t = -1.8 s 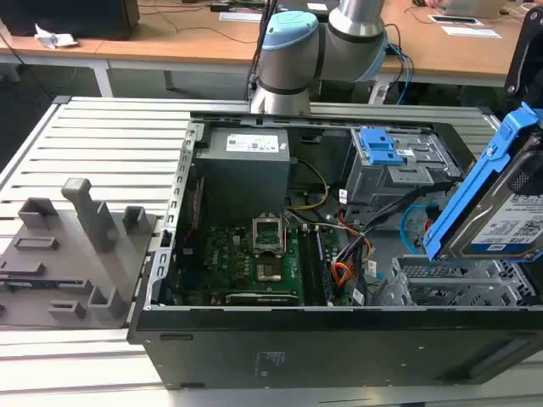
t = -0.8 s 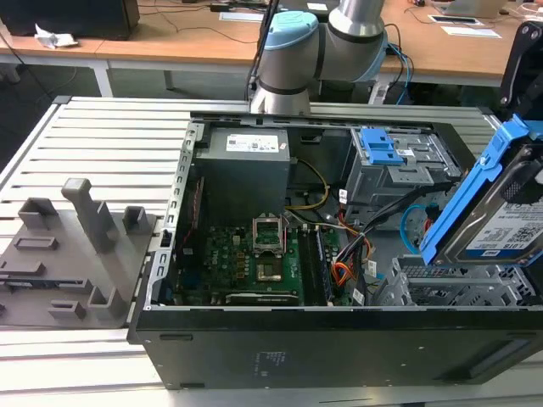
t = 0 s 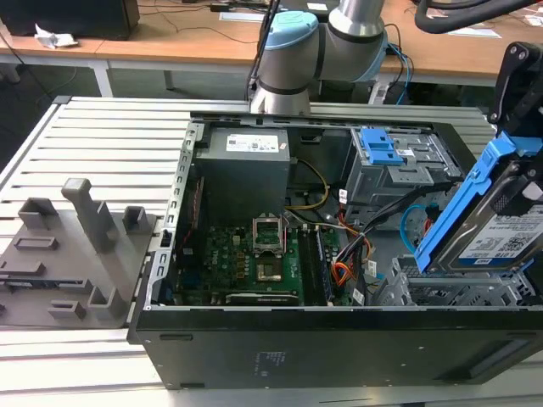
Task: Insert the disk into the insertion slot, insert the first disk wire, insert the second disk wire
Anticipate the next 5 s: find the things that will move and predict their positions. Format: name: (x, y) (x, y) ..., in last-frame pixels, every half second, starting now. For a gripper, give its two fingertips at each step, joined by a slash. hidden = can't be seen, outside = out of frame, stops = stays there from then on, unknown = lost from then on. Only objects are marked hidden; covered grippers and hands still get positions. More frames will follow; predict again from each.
hard disk in blue caddy: (496, 212) (493, 216) (491, 220) (488, 225) (485, 222) (481, 218) (476, 217) (472, 220) (472, 224) (470, 227) (464, 238)
gripper: (488, 185)/(505, 209) (485, 190)/(501, 213) (481, 195)/(497, 218) (477, 201)/(492, 224) (474, 197)/(489, 220) (469, 197)/(483, 219) (464, 194)/(478, 215) (459, 203)/(471, 224) (456, 204)/(469, 225) (452, 209)/(465, 230) (452, 210)/(464, 231)

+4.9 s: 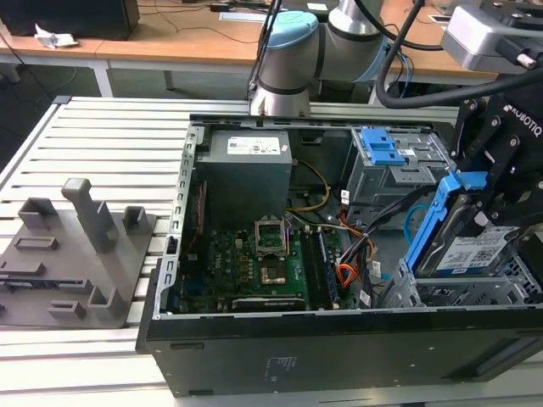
hard disk in blue caddy: (468, 230) (447, 273) (438, 290) stops
gripper: (452, 210)/(464, 231) (450, 207)/(466, 234) (451, 208)/(466, 233) (457, 220)/(458, 221) (457, 221)/(457, 221) (456, 222)/(456, 223) (454, 226)/(454, 226) (452, 228)/(452, 229) (449, 232)/(449, 233) (454, 243)/(454, 243) (457, 245)/(457, 245)

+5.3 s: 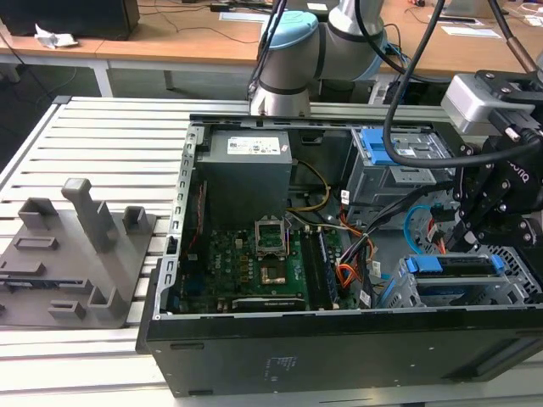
gripper: (457, 245)/(457, 245) (457, 245)/(457, 245) (454, 240)/(460, 251) (453, 238)/(461, 253) (451, 227)/(459, 242) (449, 214)/(457, 227) (451, 199)/(459, 212) (446, 200)/(453, 212) (444, 205)/(451, 217) (447, 210)/(449, 214) (451, 210)/(454, 214)

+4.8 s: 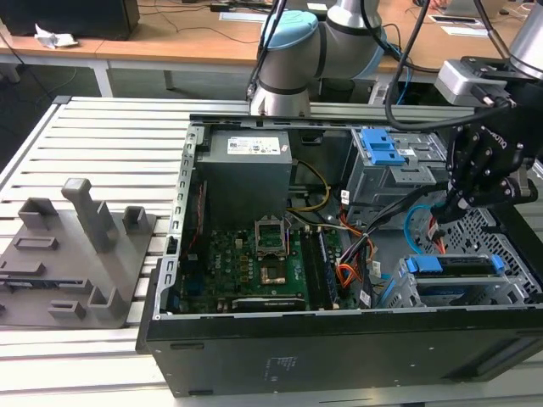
red and orange power wire: (437, 233) (438, 233) (438, 234) (438, 236) (440, 238) (443, 240) (448, 242) (451, 244) stops
gripper: (450, 210)/(452, 214) (452, 210)/(454, 214) (451, 212)/(453, 216) (452, 218)/(454, 222) (457, 229)/(459, 233) (463, 229)/(466, 234) (472, 244)/(475, 249) (476, 245)/(479, 250) (479, 249)/(482, 254) (478, 253)/(481, 258) (476, 251)/(482, 261)

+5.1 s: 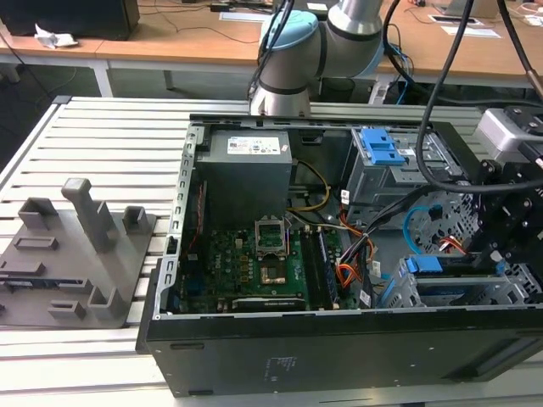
gripper: (475, 249)/(483, 263) (483, 236)/(493, 251) (496, 226)/(496, 227) (485, 227)/(485, 228) (466, 232)/(466, 233) (465, 233)/(466, 233) (465, 233)/(466, 233) (461, 226)/(470, 240) stops

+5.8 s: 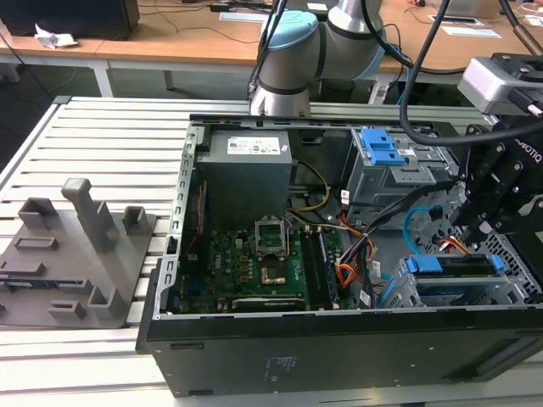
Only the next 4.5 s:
gripper: (461, 223)/(471, 238) (454, 210)/(470, 233) (447, 199)/(462, 220) (439, 198)/(455, 219) (428, 203)/(443, 224) (430, 209)/(439, 221) (433, 213)/(436, 217) (433, 213)/(436, 217) (439, 214)/(442, 217) (439, 215)/(441, 219)

